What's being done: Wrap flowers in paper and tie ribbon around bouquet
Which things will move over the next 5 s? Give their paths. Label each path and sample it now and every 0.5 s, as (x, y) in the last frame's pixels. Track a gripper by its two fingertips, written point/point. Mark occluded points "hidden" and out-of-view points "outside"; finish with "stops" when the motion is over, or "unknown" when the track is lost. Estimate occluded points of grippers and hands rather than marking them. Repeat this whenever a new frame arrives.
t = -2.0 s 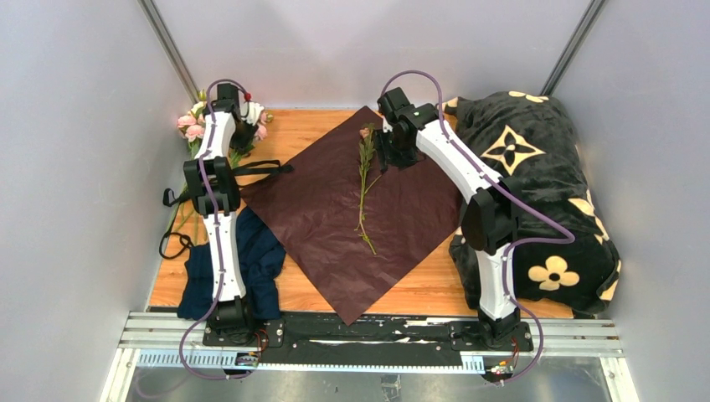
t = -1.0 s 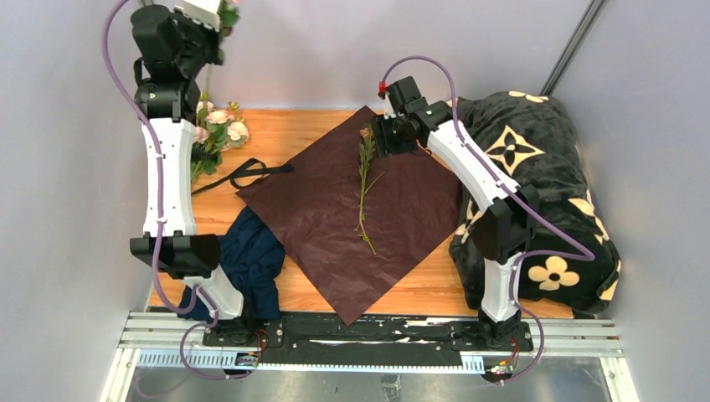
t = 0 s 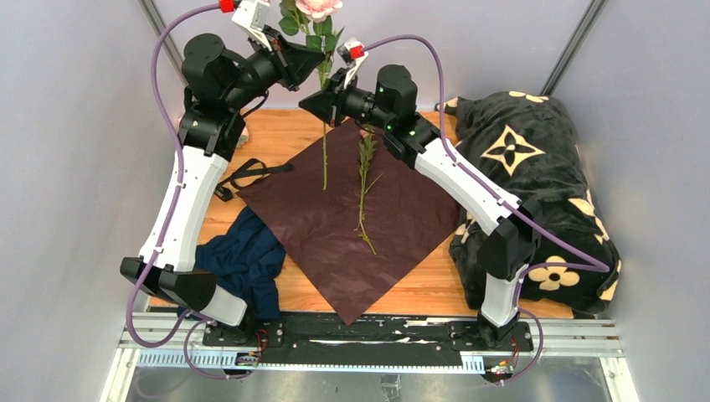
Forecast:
pink rose stem: (321, 53) (358, 133) (373, 167) stops
cream and peach rose stem: (204, 149) (204, 149) (204, 149) (204, 149) (203, 147) (195, 87) (242, 28) (306, 30) (324, 57) (346, 112) (363, 160)
robot's left gripper: (323, 53)/(323, 53) (237, 100)/(268, 106) (186, 158)/(206, 167) (193, 159)/(204, 164) (193, 157)/(199, 159) (196, 153)/(196, 153) (192, 21)/(192, 21) (311, 43)/(311, 43) (316, 48)/(316, 48) (289, 65)/(318, 73) (195, 160)/(217, 166)
robot's right gripper: (302, 101)/(302, 101) (355, 151)/(355, 151) (366, 182)/(377, 184) (375, 170)/(386, 170) (377, 171)/(388, 171) (380, 165)/(391, 165) (354, 135)/(376, 131) (290, 85)/(301, 75) (311, 97)/(311, 97) (342, 123)/(342, 123) (362, 199)/(369, 202)

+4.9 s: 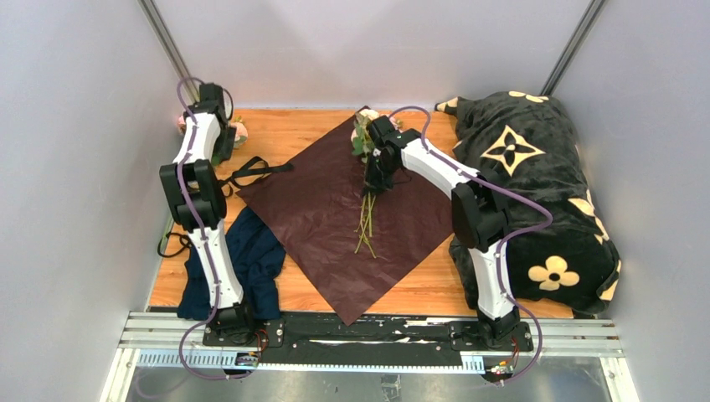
peach rose stem: (213, 158) (213, 158) (212, 156) (200, 90) (246, 35) (297, 38) (336, 103) (356, 153) (355, 167) (354, 178) (354, 178)
pink rose stem with bud: (191, 153) (191, 153) (191, 153) (192, 153) (193, 153) hidden (193, 153) (192, 153) (192, 152) (190, 150) (192, 107)
robot's left gripper: (196, 154)/(220, 159) (194, 150)/(206, 156) (202, 160)/(207, 162) (206, 122)/(206, 122) outside (309, 35)/(309, 35) (274, 56)/(306, 65) (203, 157)/(227, 169) (187, 163)/(203, 169) (186, 160)/(190, 162) (184, 127)/(184, 127)
robot's right gripper: (362, 196)/(366, 197) (362, 190)/(374, 192) (362, 177)/(373, 178) (364, 171)/(375, 171) (335, 125)/(356, 116) (309, 79)/(313, 75) (342, 116)/(342, 116) (364, 195)/(376, 196) (369, 175)/(383, 175) (370, 176)/(385, 176) (370, 169)/(385, 169)

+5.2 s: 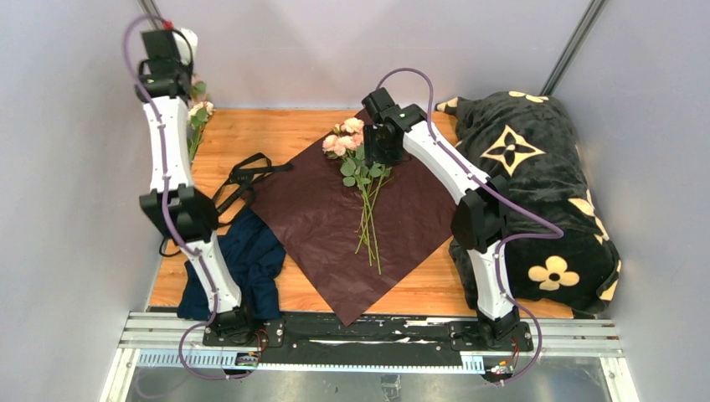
pink rose stem with bud: (193, 89) (265, 73) (301, 87) (312, 88) (320, 82) (331, 87) (363, 161) (369, 177) stops
robot's left gripper: (171, 92)/(171, 92) (250, 74)/(250, 74) (309, 69)/(309, 69) (315, 71)/(315, 71) (318, 69)/(318, 69) (293, 61)/(321, 70) (184, 148)/(214, 157) (170, 176)/(188, 181) (179, 176)/(199, 177) (187, 178)/(201, 177) (198, 179)/(198, 179)
robot's right gripper: (370, 167)/(385, 167) (305, 109)/(320, 109) (300, 106)/(315, 108) (315, 110)/(329, 114) (301, 91)/(312, 99) (316, 113)/(316, 113) (355, 177)/(376, 178) (362, 171)/(385, 168) (358, 169)/(379, 165) (359, 165)/(380, 159) (361, 162)/(382, 156)

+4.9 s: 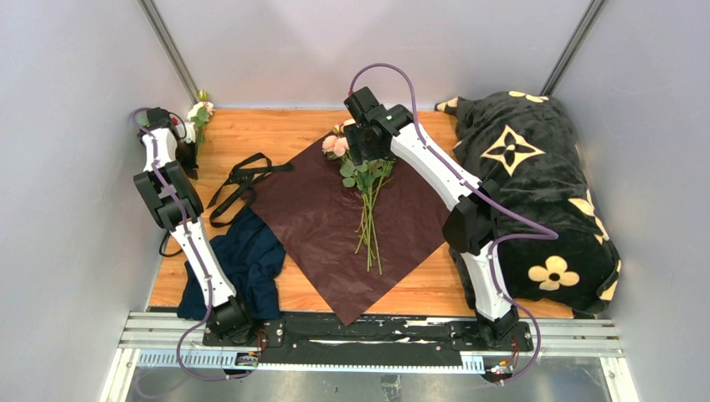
white rose stem: (195, 138) (204, 139) (213, 140) (222, 141) (226, 103) (285, 43) (317, 66) (338, 112) (358, 158) (364, 161) (365, 159)
robot's left gripper: (198, 179)/(198, 179) (198, 210)/(204, 210) (201, 176)/(224, 178) (215, 164)/(222, 164) (212, 100)/(213, 100) (292, 61)/(292, 61) (320, 90)/(320, 90) (308, 105)/(330, 119) (275, 169)/(305, 176) (268, 180)/(298, 187) (261, 183)/(292, 192)
robot's right gripper: (361, 162)/(382, 156) (363, 159)/(384, 152) (362, 158)/(383, 151) (363, 156)/(383, 149) (343, 142)/(367, 132) (320, 50)/(337, 38) (315, 39)/(320, 36) (332, 64)/(332, 64) (363, 161)/(363, 161) (367, 151)/(367, 151) (364, 150)/(378, 150)

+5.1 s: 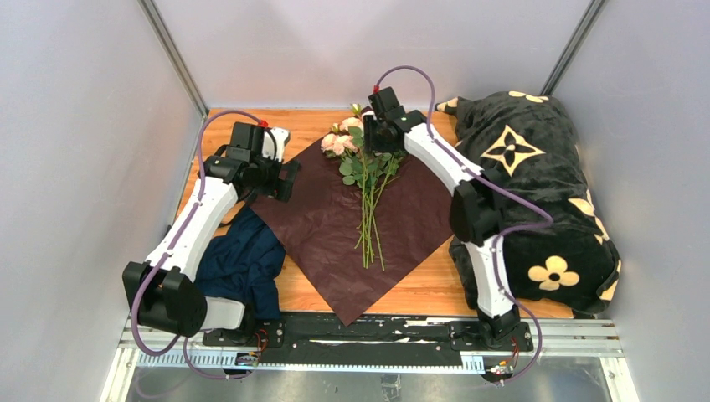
maroon wrapping paper: (353, 211) (353, 211) (351, 209) (349, 207) (349, 207) (349, 205) (348, 202) (351, 196) (351, 197) (351, 197) (353, 202)
robot's left gripper: (260, 183)/(291, 193) (264, 224)/(282, 247) (292, 239)/(294, 268) (307, 251)/(302, 280) (300, 240)/(298, 270) (280, 242)/(283, 268) (281, 236)/(284, 263) (309, 240)/(308, 266) (311, 242)/(304, 274) (315, 258)/(315, 258) (350, 274)/(350, 274)
robot's right gripper: (368, 151)/(381, 151) (382, 237)/(389, 235) (384, 220)/(384, 220) (367, 213)/(367, 213) (364, 289)/(366, 271) (340, 300)/(331, 284) (332, 283)/(332, 283) (354, 257)/(354, 257) (351, 260)/(351, 260) (353, 256)/(354, 254) (398, 201)/(399, 201)

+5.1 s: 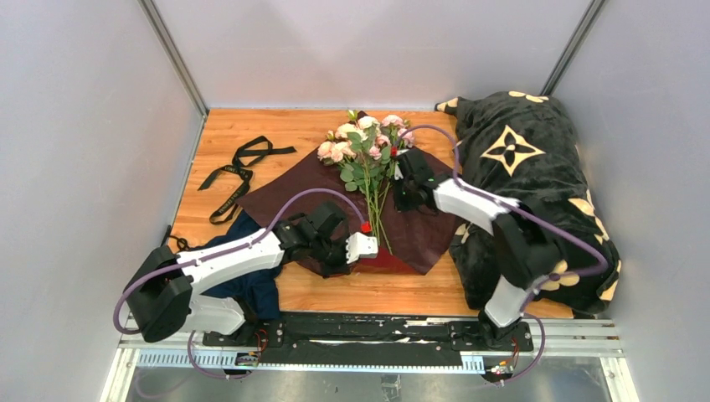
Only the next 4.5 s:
peach rose stem: (351, 179) (348, 176) (346, 173) (346, 173) (346, 171) stops
robot's left gripper: (351, 273)/(351, 273) (344, 253)/(344, 253) (349, 257)/(349, 257) (348, 259)/(349, 260) (323, 237)/(333, 258) (308, 245)/(312, 255) (289, 223)/(295, 244) (348, 239)/(350, 247) (327, 242)/(329, 249) (310, 232)/(311, 239)
robot's right gripper: (396, 207)/(396, 207) (395, 220)/(398, 219) (387, 255)/(396, 244) (384, 263)/(385, 261) (381, 248)/(381, 248) (380, 239)/(380, 239) stops

